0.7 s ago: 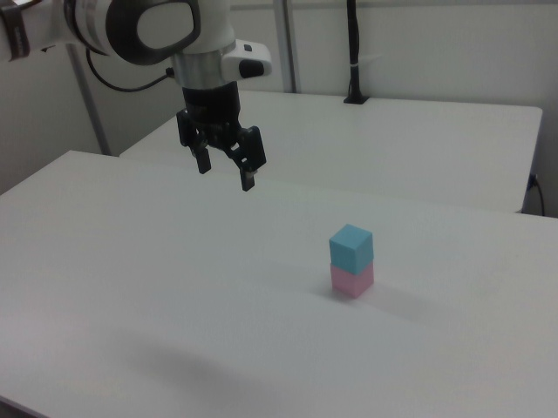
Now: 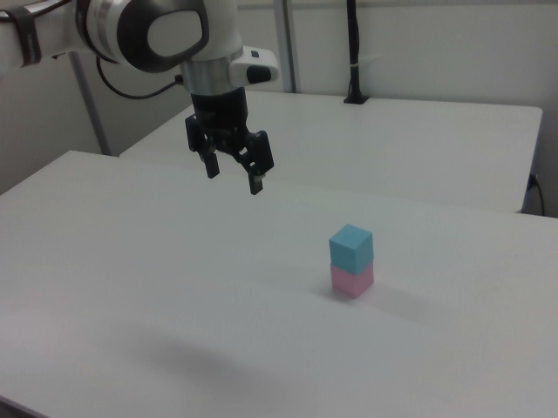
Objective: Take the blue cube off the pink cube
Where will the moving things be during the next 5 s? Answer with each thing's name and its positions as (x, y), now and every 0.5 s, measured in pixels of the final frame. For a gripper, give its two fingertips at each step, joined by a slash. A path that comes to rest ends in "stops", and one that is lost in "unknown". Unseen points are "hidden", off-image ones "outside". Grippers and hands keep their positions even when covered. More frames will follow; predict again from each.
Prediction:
blue cube: (351, 249) (351, 249) (351, 249) (352, 251) (353, 251) (353, 251) (352, 249) (350, 247) (329, 245) (299, 243) (269, 241)
gripper: (256, 191)/(216, 176) (280, 196)/(241, 182) (347, 214)/(310, 201) (371, 245)/(335, 232) (374, 254)/(338, 242) (370, 252)/(334, 240) (368, 243)/(333, 231) (365, 247)/(337, 238) (355, 230)/(333, 223) (282, 225)/(263, 219) (275, 238)/(257, 232)

